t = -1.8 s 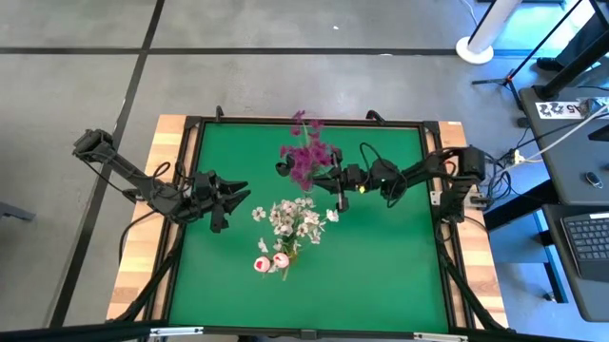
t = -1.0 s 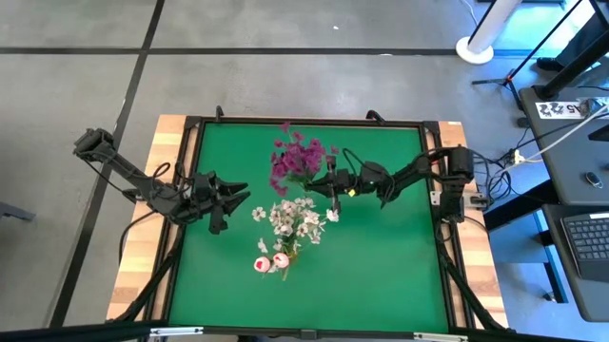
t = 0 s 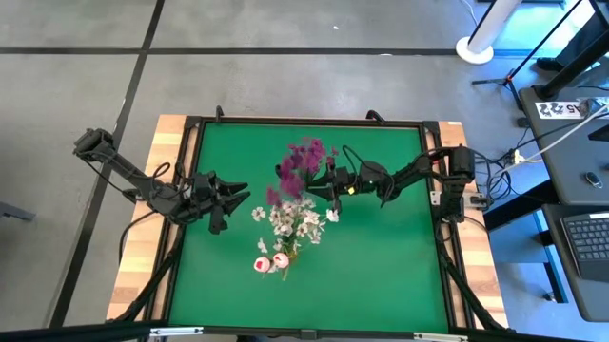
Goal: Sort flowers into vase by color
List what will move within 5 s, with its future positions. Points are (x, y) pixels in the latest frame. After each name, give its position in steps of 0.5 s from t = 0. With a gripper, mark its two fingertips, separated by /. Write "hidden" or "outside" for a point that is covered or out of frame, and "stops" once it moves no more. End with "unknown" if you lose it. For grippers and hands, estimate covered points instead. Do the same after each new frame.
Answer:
purple flower sprig: (299, 170) (297, 173) (301, 176) (309, 178) (305, 172) stops
robot's left gripper: (247, 186)/(249, 193) (247, 188)/(249, 196) (244, 184)/(245, 191) (242, 182)/(244, 190) (241, 181)/(243, 189) (240, 182)/(241, 190) (240, 183)/(241, 192) (242, 178)/(243, 187) (249, 176)/(250, 184) (249, 185)/(249, 187) (234, 179)/(234, 179)
robot's right gripper: (306, 190)/(305, 186) (307, 197)/(305, 187) (308, 199)/(306, 189) (314, 197)/(313, 187) (306, 194)/(305, 184) (319, 194)/(318, 184) (334, 186)/(333, 175) (339, 180)/(339, 169) (355, 182)/(354, 172) (361, 186)/(360, 176) (374, 184)/(372, 174)

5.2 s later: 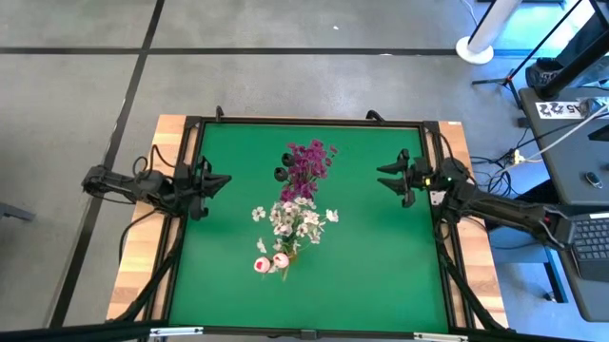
robot's left gripper: (230, 178)/(230, 178) (236, 184)/(236, 184) (237, 185)/(237, 185) (237, 185)/(237, 185) (237, 188)/(237, 188) (236, 188)/(236, 188) (236, 190)/(236, 190) (236, 190)/(236, 190) (238, 195)/(238, 195) stops
robot's right gripper: (377, 179)/(376, 170) (378, 173)/(378, 170) (377, 174)/(377, 174) (377, 178)/(377, 177) (383, 166)/(383, 165) (380, 180)/(380, 179) (379, 190)/(379, 190) (383, 199)/(383, 199) (379, 195)/(379, 195) stops

